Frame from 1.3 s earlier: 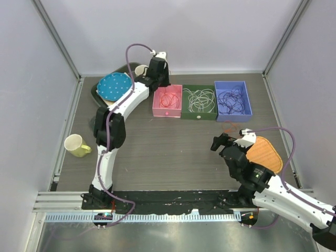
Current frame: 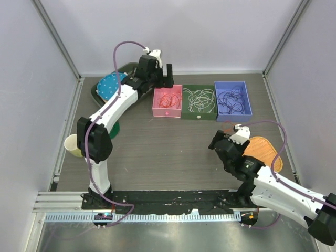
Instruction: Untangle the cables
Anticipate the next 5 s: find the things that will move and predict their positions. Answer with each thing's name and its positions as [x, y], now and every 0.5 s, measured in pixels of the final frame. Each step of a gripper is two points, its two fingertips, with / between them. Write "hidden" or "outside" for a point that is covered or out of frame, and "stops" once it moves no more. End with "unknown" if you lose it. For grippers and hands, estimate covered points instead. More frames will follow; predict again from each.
thin orange cable: [229, 127] hidden hidden [184, 131] [178, 142] [171, 152] [166, 159] [168, 154] [164, 145] [161, 130] [162, 74]
robot's left gripper: [156, 82]/[173, 83] [148, 102]/[165, 104] [142, 133]/[157, 133] [147, 137]/[161, 138] [161, 145]/[169, 154] [164, 147]/[171, 154] [163, 144]/[170, 153] [173, 149]/[173, 149] [165, 139]/[165, 139] [156, 111]/[157, 111] [155, 64]/[156, 64]
robot's right gripper: [215, 138]/[232, 145] [219, 132]/[234, 140] [217, 133]/[217, 133] [183, 138]/[183, 138] [169, 147]/[170, 147] [165, 156]/[165, 156] [168, 155]/[168, 154] [168, 154]/[168, 154] [171, 147]/[179, 141] [199, 140]/[215, 142] [204, 142]/[221, 145]

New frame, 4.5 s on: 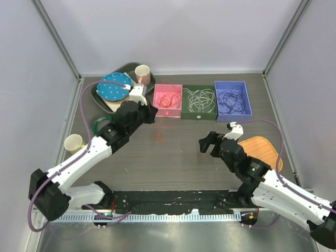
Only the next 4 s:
thin orange cable: [161, 129] [162, 70] [156, 59] [162, 59] [165, 74] [169, 95] [169, 100] stops
robot's left gripper: [156, 108]/[157, 108] [154, 61]/[155, 61] [148, 46]/[148, 46] [153, 47]/[154, 47] [158, 58]/[159, 58] [162, 84]/[163, 84] [159, 103]/[160, 103] [159, 88]/[169, 88] [139, 104]/[157, 103]
robot's right gripper: [200, 141]/[216, 143] [205, 142]/[221, 145] [207, 141]/[223, 145] [207, 141]/[224, 144] [207, 141]/[224, 145] [207, 141]/[224, 145] stops

